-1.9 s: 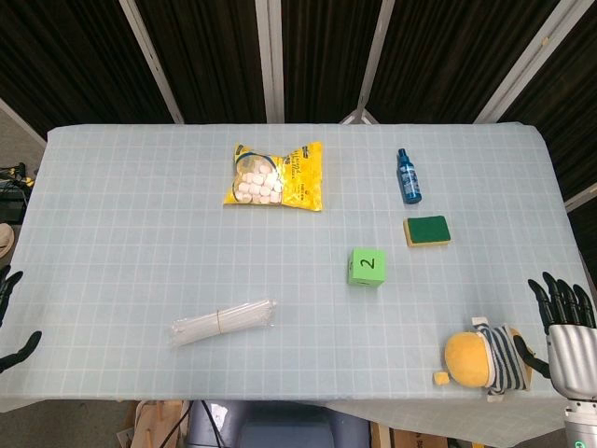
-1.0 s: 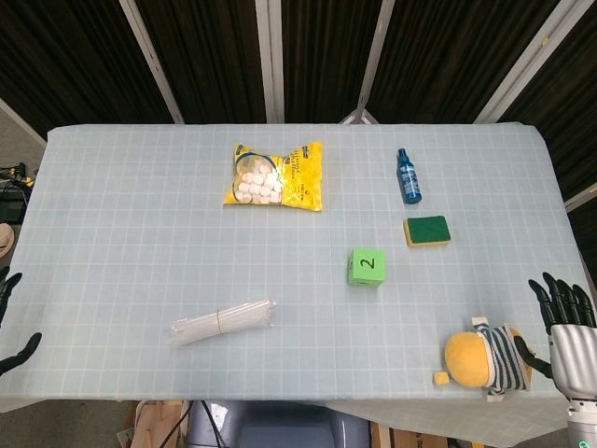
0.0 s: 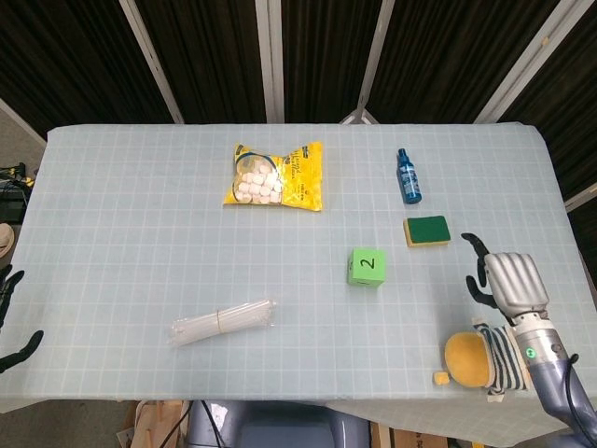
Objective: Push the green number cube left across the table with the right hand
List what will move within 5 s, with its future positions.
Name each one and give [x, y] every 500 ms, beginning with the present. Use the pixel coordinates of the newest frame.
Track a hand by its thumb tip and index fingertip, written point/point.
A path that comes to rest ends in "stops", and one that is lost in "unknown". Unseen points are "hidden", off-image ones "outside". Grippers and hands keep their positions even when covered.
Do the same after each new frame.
green number cube: [367, 267] [367, 267] [367, 267] [367, 268] [365, 272] [367, 276] [362, 282] [361, 284] [357, 287] [355, 290] [354, 294]
right robot hand: [469, 278]/[463, 235] [433, 258]/[425, 231] [405, 263]/[396, 239] [393, 266]/[383, 246] [389, 271]/[379, 252] [393, 277]/[383, 258] [390, 285]/[380, 268] [395, 288]/[384, 274] [393, 297]/[381, 283] [390, 302]/[377, 288] [389, 309]/[377, 296]

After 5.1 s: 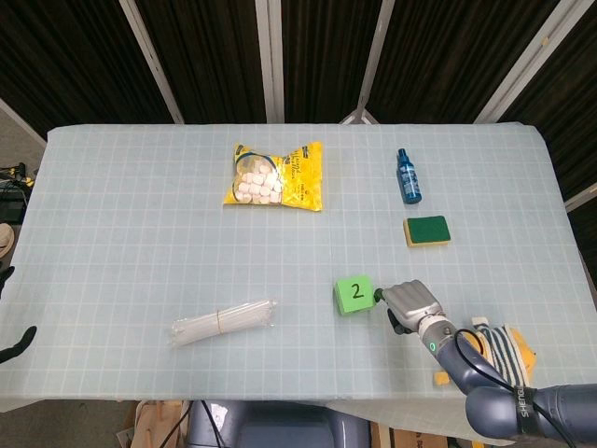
green number cube: [354, 295] [354, 299] [346, 303] [334, 302] [330, 296] [330, 295] [330, 300] stops
right robot hand: [389, 311]/[377, 298] [388, 322]/[375, 308] [375, 331]/[362, 318] [351, 334]/[338, 322] [337, 330]/[324, 319] [334, 330]/[321, 321] [331, 336]/[317, 326] [328, 342]/[311, 328] [336, 333]/[317, 316] [378, 310]/[358, 287] [451, 299]/[442, 259]

